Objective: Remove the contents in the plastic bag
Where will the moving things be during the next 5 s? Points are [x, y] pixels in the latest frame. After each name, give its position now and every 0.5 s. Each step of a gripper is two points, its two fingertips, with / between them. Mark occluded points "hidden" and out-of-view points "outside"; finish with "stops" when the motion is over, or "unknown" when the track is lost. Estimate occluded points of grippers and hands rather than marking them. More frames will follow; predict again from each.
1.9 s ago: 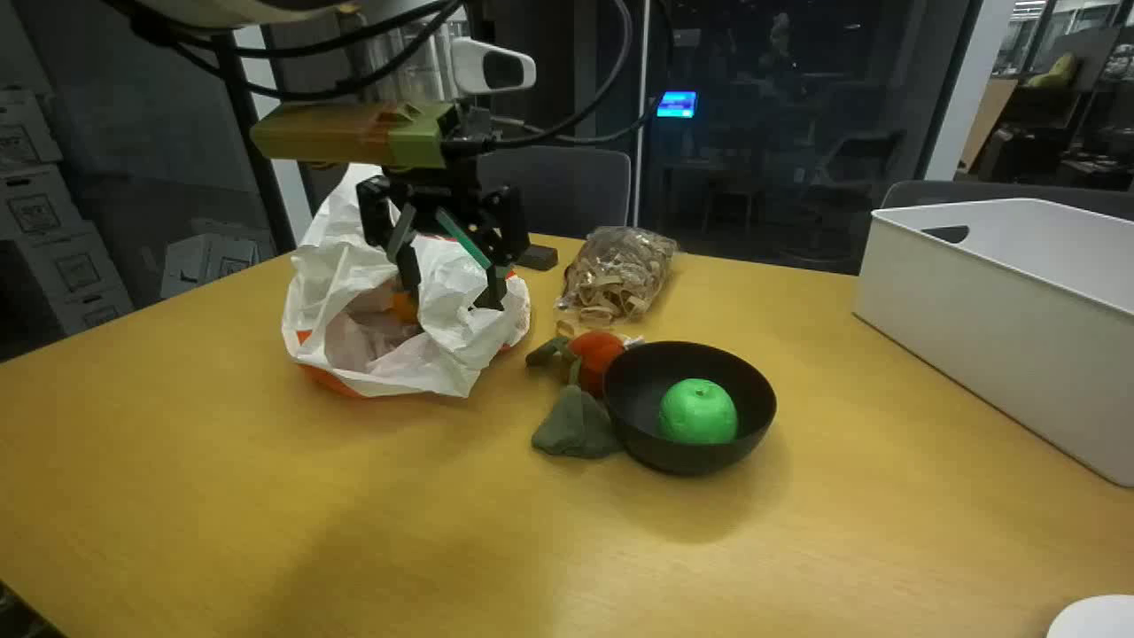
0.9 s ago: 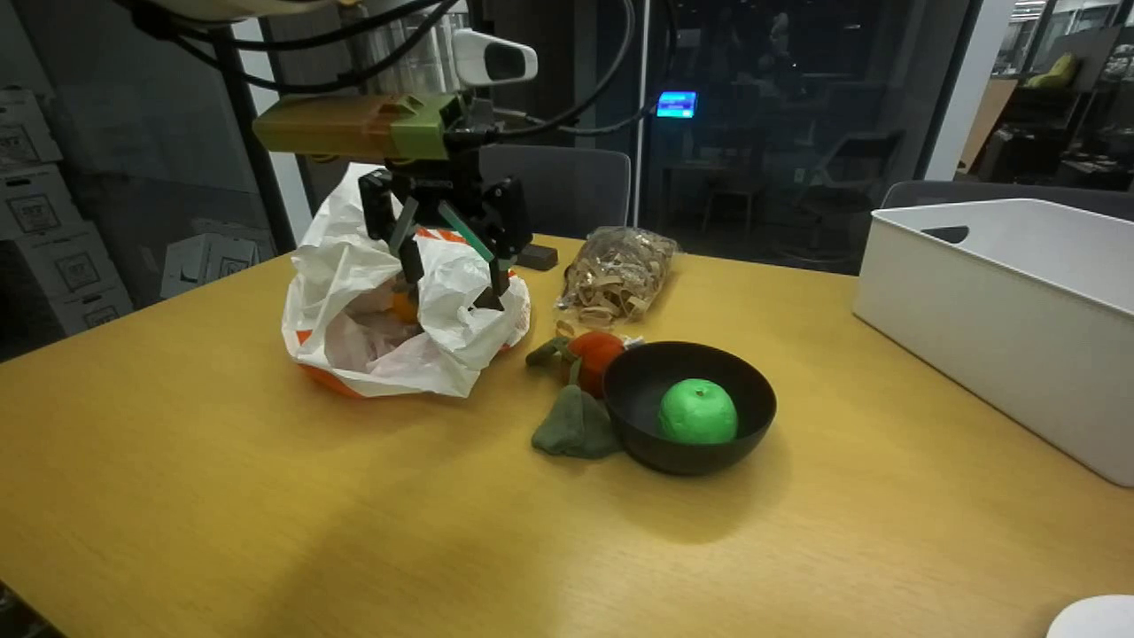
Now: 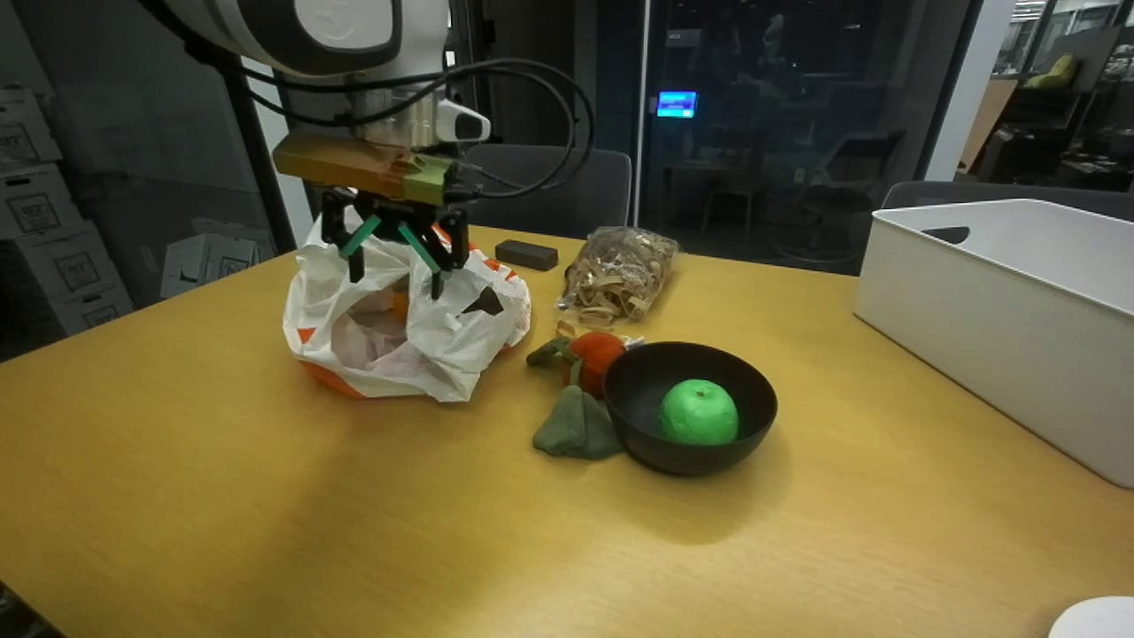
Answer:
gripper: [434, 294]/[360, 280] [462, 285]/[395, 272] [409, 273]/[335, 264] [357, 270]/[275, 263] [442, 288]/[373, 265] [403, 284]/[344, 241] [431, 295]/[375, 256] [486, 317]/[430, 290] [452, 311]/[393, 293] [428, 288]/[366, 276] [465, 299]/[404, 291]

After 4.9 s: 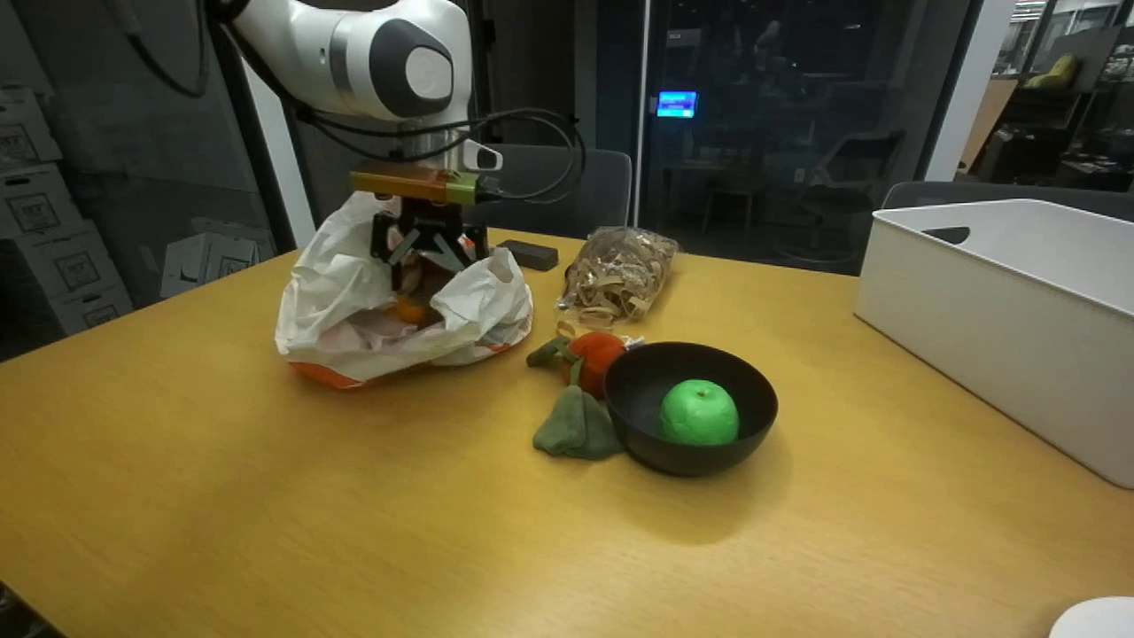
white and orange plastic bag: [397, 301] [398, 300] [401, 299] [410, 301] [412, 299] [410, 296] [408, 293] [421, 297] stops
brown plush moose: [434, 294] [442, 301] [449, 306] [456, 308] [442, 290] [417, 262] [391, 234] [436, 171] [514, 129] [692, 214] [808, 256]
gripper: [460, 295]/[398, 288] [484, 318]/[424, 309] [487, 320]/[445, 315] [470, 319]/[459, 318] [445, 296]/[439, 294] [419, 261]/[412, 260] [365, 231]/[356, 230] [424, 170]/[415, 172] [493, 136]/[485, 140] [663, 223]/[654, 224] [771, 278]/[762, 279]

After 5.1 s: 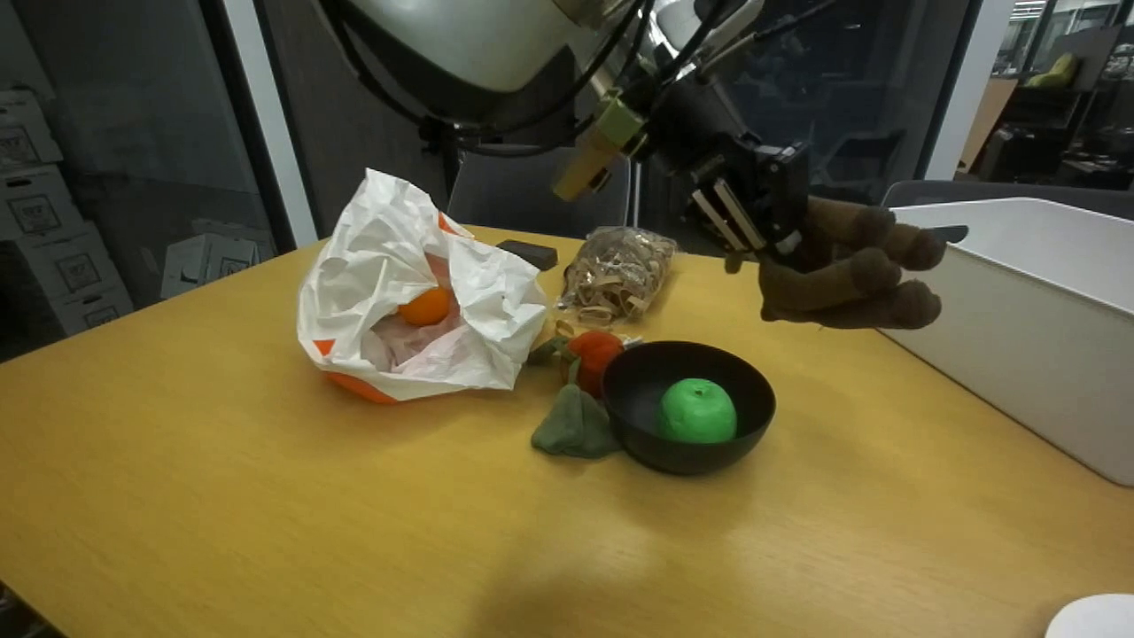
brown plush moose: [838, 266] [875, 408] [872, 443] stops
gripper: [801, 280]/[792, 282] [857, 259]/[812, 270] [691, 234]/[642, 235] [538, 238]/[492, 227] [429, 259]/[372, 233] [435, 307]/[373, 273] [452, 316]/[395, 286] [467, 300]/[416, 266] [475, 304]/[433, 261] [485, 328]/[432, 299] [470, 315]/[414, 295]

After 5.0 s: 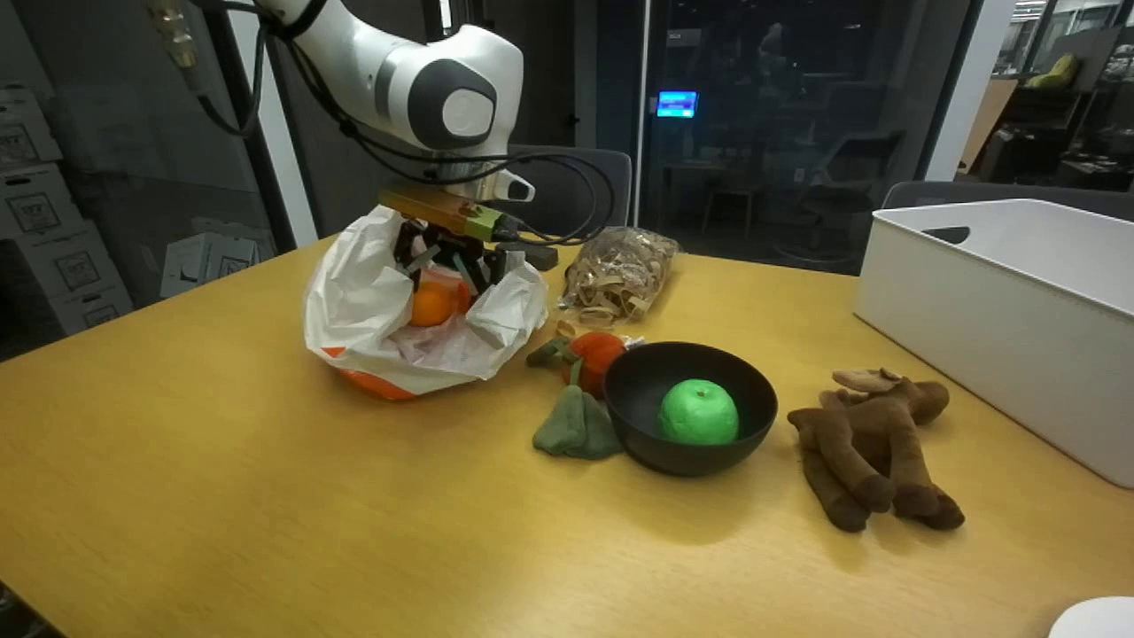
white and orange plastic bag: [422, 305] [426, 301] [443, 301] stops
small red toy fruit: [477, 301] [485, 299] [500, 299] [494, 297] [488, 296] [472, 283] [454, 256] [470, 239] [509, 216] [549, 193] [623, 221]
orange toy fruit: [429, 303] [433, 303] [452, 307] [450, 305] [448, 303] [444, 303] [439, 307] [438, 308] hidden hidden hidden
gripper: [470, 315]/[414, 295] [506, 301]/[451, 293] [533, 311]/[479, 309] [526, 306]/[477, 305] [507, 304]/[478, 303] [486, 297]/[455, 294] [454, 263]/[419, 257] [487, 244]/[451, 245] [508, 207]/[471, 214] [506, 174]/[470, 186] [668, 233]/[630, 234]

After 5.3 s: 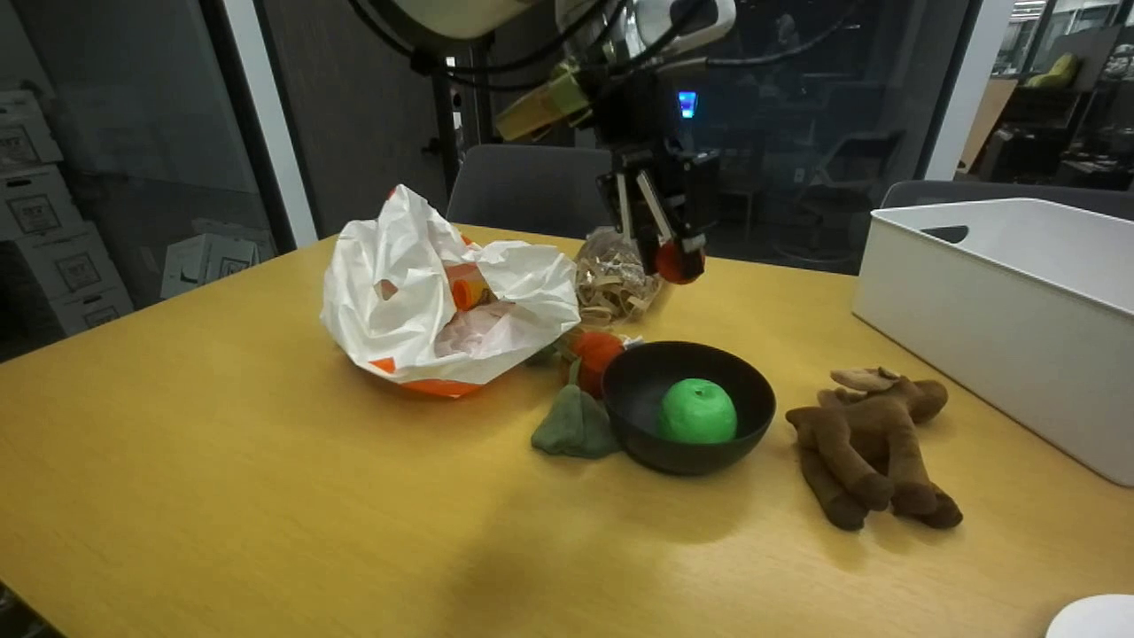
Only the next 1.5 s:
small red toy fruit: [679, 260] [681, 337] [673, 392] [666, 392]
gripper: [694, 276]/[659, 272] [697, 344]/[666, 333] [685, 335]/[640, 311] [622, 241]/[568, 228]

